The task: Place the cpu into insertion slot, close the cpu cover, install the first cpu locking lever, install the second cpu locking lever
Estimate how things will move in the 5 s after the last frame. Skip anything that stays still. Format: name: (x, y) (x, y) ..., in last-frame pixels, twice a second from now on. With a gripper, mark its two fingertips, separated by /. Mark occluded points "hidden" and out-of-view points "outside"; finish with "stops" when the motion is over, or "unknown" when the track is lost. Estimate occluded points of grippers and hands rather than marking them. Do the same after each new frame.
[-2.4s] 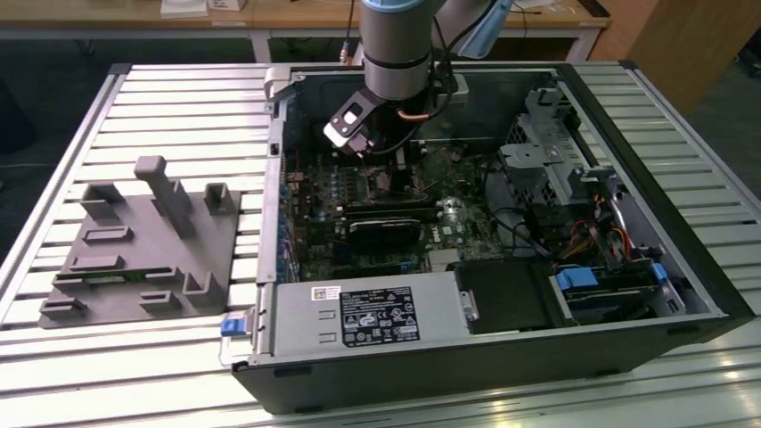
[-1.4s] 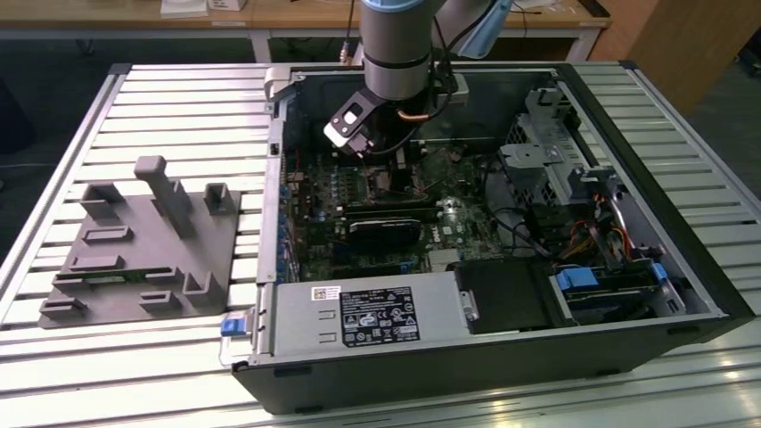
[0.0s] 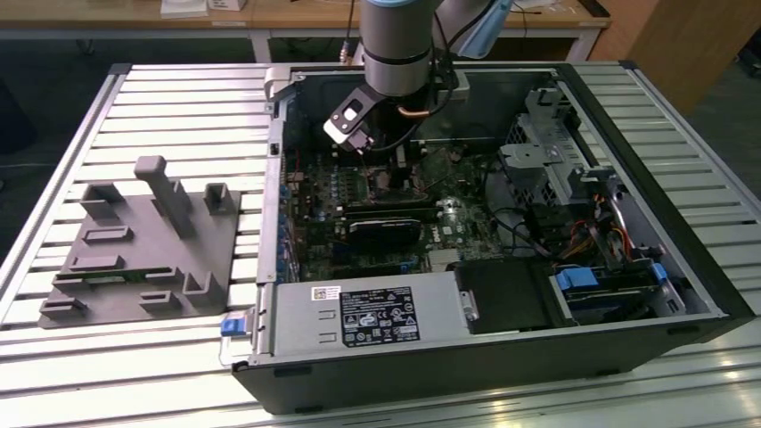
gripper: (397, 193)/(394, 177) (396, 189)/(395, 182) (395, 185)/(395, 185) (396, 185)/(395, 185) (395, 187)/(395, 186) (395, 188)/(395, 188) (395, 188)/(395, 188) (395, 186)/(395, 185) (396, 180)/(396, 180) (396, 175)/(396, 175) (397, 173)/(397, 173)

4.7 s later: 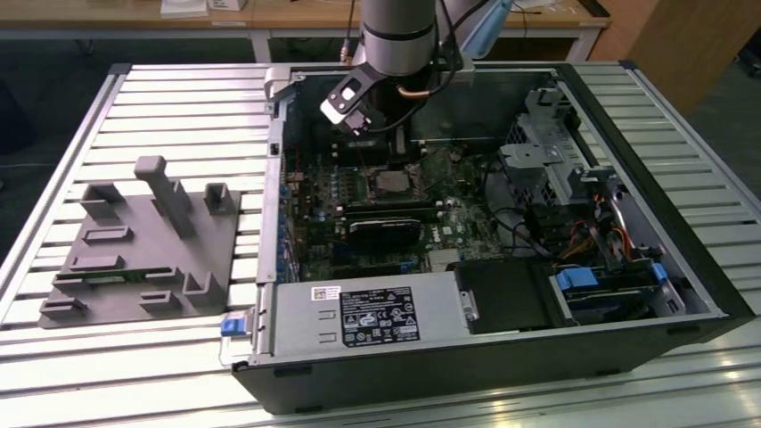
gripper: (397, 174)/(397, 174) (397, 173)/(397, 173) (397, 173)/(397, 173) (397, 173)/(397, 173) (397, 170)/(397, 170) (398, 165)/(398, 164) (398, 160)/(398, 160) (398, 159)/(398, 159) (399, 159)/(399, 159) (405, 159)/(405, 159) (412, 158)/(412, 158)

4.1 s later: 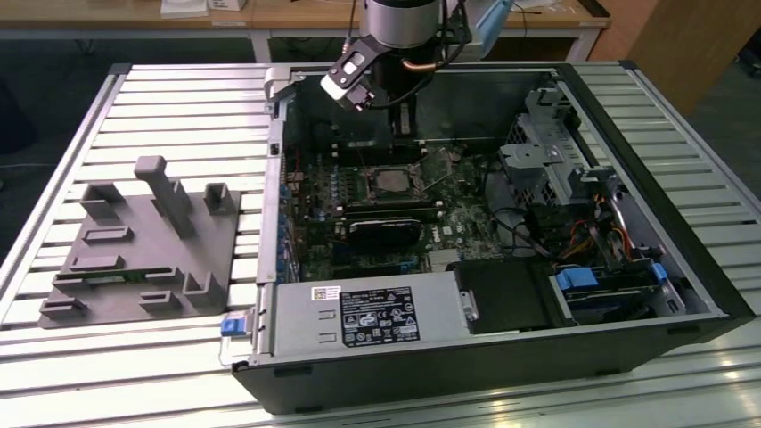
gripper: (400, 159)/(400, 159) (406, 159)/(406, 159) (414, 158)/(414, 158) (423, 158)/(423, 158) (442, 157)/(442, 156) (451, 156)/(451, 155) (459, 155)/(459, 155) (460, 157)/(460, 157) (462, 160)/(462, 160) (462, 164)/(462, 164) (461, 167)/(461, 166)

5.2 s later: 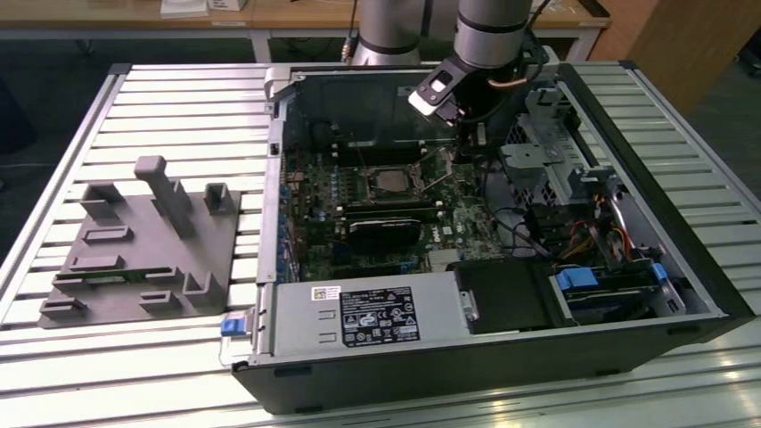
cpu locking lever: (438, 180) (436, 179) (435, 178) (434, 177) (433, 176) (432, 175) (430, 175) (429, 174) stops
gripper: (461, 167)/(461, 166) (460, 167)/(460, 167) (457, 167)/(457, 167) (451, 168)/(451, 168) (444, 168)/(444, 168) (438, 169)/(438, 168) (437, 169)/(437, 168) (435, 169)/(435, 169) (431, 169)/(430, 169) (426, 170)/(426, 170) (423, 171)/(423, 171)

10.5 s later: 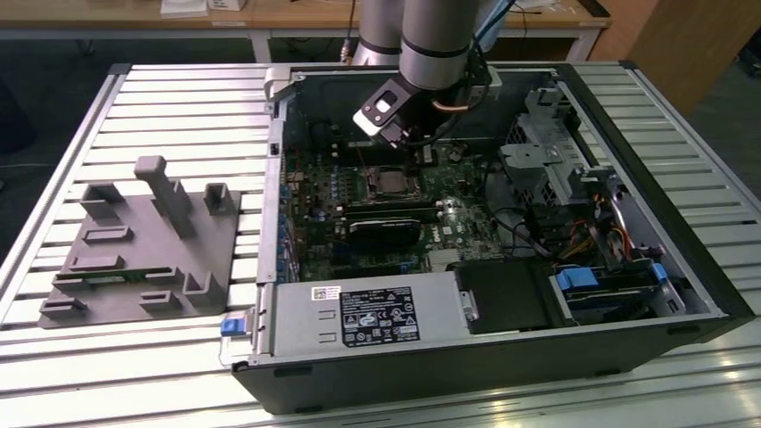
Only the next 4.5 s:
gripper: (412, 180)/(412, 180) (407, 181)/(407, 181) (401, 181)/(401, 181) (398, 182)/(398, 181) (394, 182)/(394, 182) stops

